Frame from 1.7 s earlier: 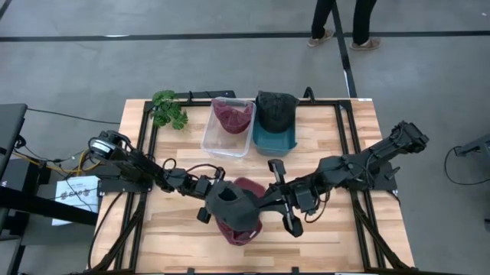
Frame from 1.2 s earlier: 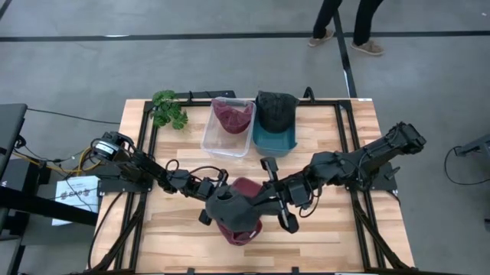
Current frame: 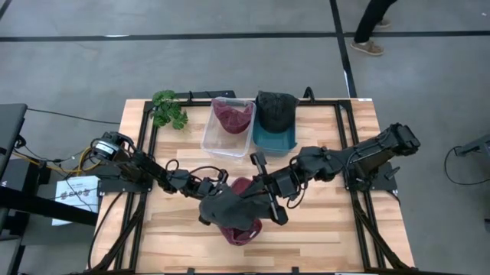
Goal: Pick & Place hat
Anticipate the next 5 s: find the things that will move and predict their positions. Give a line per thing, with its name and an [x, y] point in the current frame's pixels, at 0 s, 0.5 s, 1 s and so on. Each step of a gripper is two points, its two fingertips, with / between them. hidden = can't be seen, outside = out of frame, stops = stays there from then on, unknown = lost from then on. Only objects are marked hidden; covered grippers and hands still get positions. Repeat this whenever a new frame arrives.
black baseball cap: [230, 207] [239, 198] [243, 195] [245, 198] [244, 204] [242, 213] [240, 221] [240, 219] [238, 217] [238, 214] [239, 209]
robot's left gripper: [240, 200]/[237, 210] [237, 207]/[237, 208] [231, 206]/[231, 206] [231, 206]/[231, 206] [227, 221]/[227, 221] [220, 234]/[220, 234] [222, 230]/[222, 231] stops
robot's right gripper: [237, 202]/[237, 202] [243, 189]/[243, 187] [274, 212]/[272, 207] [251, 241]/[251, 240] [244, 178]/[244, 178] [241, 176]/[241, 176] [247, 228]/[247, 228] [237, 198]/[237, 198] [240, 243]/[240, 243] [236, 192]/[236, 192] [243, 147]/[243, 147]

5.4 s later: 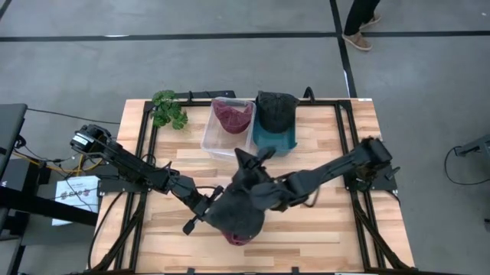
black baseball cap: [238, 203] [244, 210] [245, 204] [244, 203] [243, 209] [242, 211] [242, 212] [242, 215] [242, 213] stops
robot's right gripper: [236, 148]/[236, 148] [237, 189]/[237, 189] [240, 169]/[240, 169] [246, 171]/[246, 171] [249, 211]/[245, 197] [244, 218]/[239, 200] [248, 219]/[243, 204] [251, 227]/[246, 216] [249, 219]/[244, 205] [246, 215]/[242, 204] [241, 204]/[241, 203]

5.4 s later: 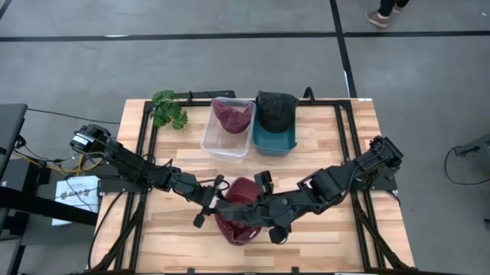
black baseball cap: [247, 212] [258, 200] [273, 163] [280, 126] [278, 124] [276, 123] stops
robot's left gripper: [233, 207]/[230, 214] [234, 197]/[231, 208] [210, 186]/[206, 198] [198, 181]/[194, 192] stops
robot's right gripper: [247, 209]/[247, 209] [259, 197]/[259, 197] [281, 150]/[281, 150] [284, 110]/[284, 110] [276, 104]/[276, 104] [275, 109]/[275, 109] [271, 109]/[271, 109] [266, 109]/[266, 109] [275, 108]/[275, 106] [275, 111]/[278, 104] [283, 109]/[288, 97]

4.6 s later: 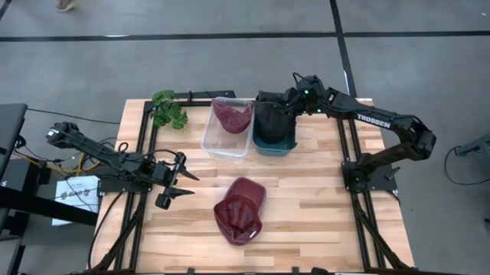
maroon baseball cap: [240, 212] [240, 212] [240, 212] [240, 212] [236, 207] [232, 203] [222, 209] [241, 180] [232, 183] [224, 207] [220, 218]
robot's left gripper: [199, 181]/[195, 193] [199, 181]/[195, 193] [199, 180]/[194, 192] [200, 181]/[196, 193] [200, 181]/[196, 192] [200, 181]/[196, 192] [200, 181]/[196, 192] [200, 181]/[196, 192] [200, 181]/[196, 193] [201, 182]/[196, 194] [207, 188]/[202, 200]
robot's right gripper: [275, 112]/[279, 103] [284, 111]/[289, 99] [274, 174]/[272, 160] [265, 207]/[264, 192] [261, 212]/[258, 199] [257, 205]/[256, 204] [249, 218]/[249, 217] [261, 204]/[261, 204] [260, 213]/[260, 213] [255, 229]/[255, 229] [250, 230]/[250, 230]

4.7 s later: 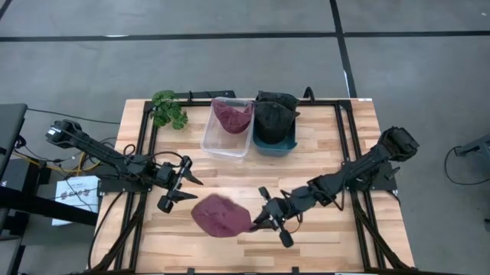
maroon baseball cap: [220, 216] [220, 219] [219, 217] [220, 212] [236, 226] [243, 231] [232, 221] [220, 214] [215, 207] [218, 197] [223, 182]
robot's left gripper: [203, 185]/[198, 197] [205, 201]/[196, 212] [212, 219]/[201, 228] [202, 204]/[188, 213] [227, 158]/[222, 170] [248, 164]/[245, 176] [251, 169]/[248, 182] [250, 171]/[244, 185] [250, 160]/[245, 174] [221, 163]/[213, 177] [226, 151]/[228, 165]
robot's right gripper: [251, 231]/[251, 231] [248, 227]/[248, 227] [248, 223]/[248, 223] [248, 222]/[248, 222] [269, 245]/[269, 245] [279, 247]/[279, 247] [260, 227]/[260, 227] [247, 218]/[247, 218] [246, 217]/[246, 217] [246, 204]/[246, 204] [247, 190]/[247, 190]

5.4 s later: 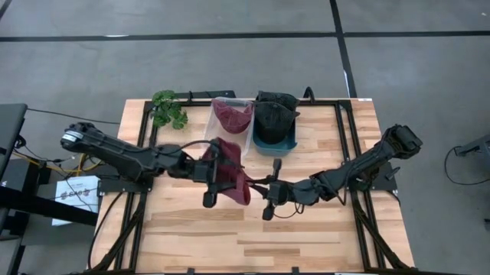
maroon baseball cap: [226, 170] [227, 165] [229, 159] [230, 157] [230, 158] [225, 172] [224, 187] [226, 185] [225, 176] [226, 167] [230, 162]
robot's left gripper: [244, 169]/[243, 183] [237, 155]/[237, 170] [230, 145]/[232, 158] [215, 152]/[219, 165] [228, 153]/[231, 164] [236, 157]/[238, 169] [241, 134]/[244, 146] [257, 145]/[259, 157] [245, 150]/[245, 164] [221, 177]/[220, 191] [227, 190]/[228, 202]
robot's right gripper: [246, 182]/[246, 182] [248, 175]/[248, 175] [248, 175]/[248, 175] [249, 172]/[249, 172] [248, 176]/[248, 176] [247, 185]/[247, 185] [247, 196]/[247, 196] [247, 195]/[247, 195] [248, 190]/[248, 190] [249, 184]/[249, 184] [252, 177]/[253, 177]

